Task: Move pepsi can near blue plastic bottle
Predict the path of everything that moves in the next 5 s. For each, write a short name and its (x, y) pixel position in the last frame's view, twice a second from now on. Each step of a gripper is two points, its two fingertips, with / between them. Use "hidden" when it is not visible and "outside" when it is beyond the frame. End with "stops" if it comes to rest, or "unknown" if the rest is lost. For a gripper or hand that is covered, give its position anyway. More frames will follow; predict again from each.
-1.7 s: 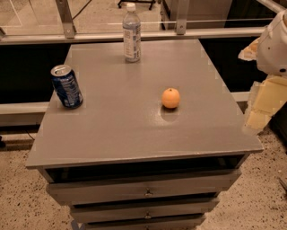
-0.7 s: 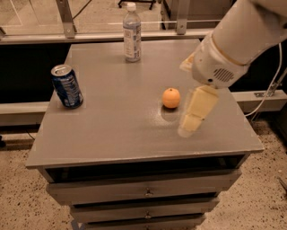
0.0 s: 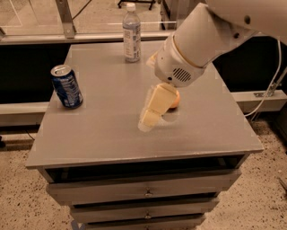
blue pepsi can: (67, 87) (67, 87) (67, 87) (67, 87) (66, 86) (63, 85) (62, 85) (66, 83) (79, 77) (92, 73) (104, 69)
robot gripper with yellow fingers: (143, 128)/(148, 63) (114, 125)/(123, 61) (85, 121)/(98, 59) (54, 118)/(73, 60) (45, 116)/(67, 63) (41, 115)/(65, 67) (47, 106)/(65, 74) (57, 94)/(70, 76) (71, 88)/(84, 70) (83, 84)/(97, 65) (96, 80)/(109, 60)

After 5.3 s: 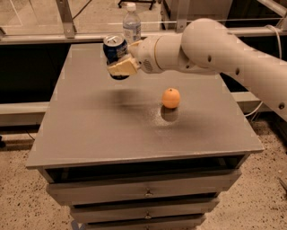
blue pepsi can: (117, 57) (132, 48) (144, 44) (151, 44) (151, 46) (152, 46) (156, 44) (154, 45) (150, 45) stops
robot gripper with yellow fingers: (109, 69)/(122, 49) (125, 59)/(138, 38) (137, 54)/(150, 35) (144, 53)/(156, 37) (144, 55)/(156, 39) (143, 58)/(158, 38) (139, 66)/(163, 33) (137, 68)/(162, 35) (131, 72)/(157, 41) (130, 74)/(158, 43) (142, 63)/(174, 27)

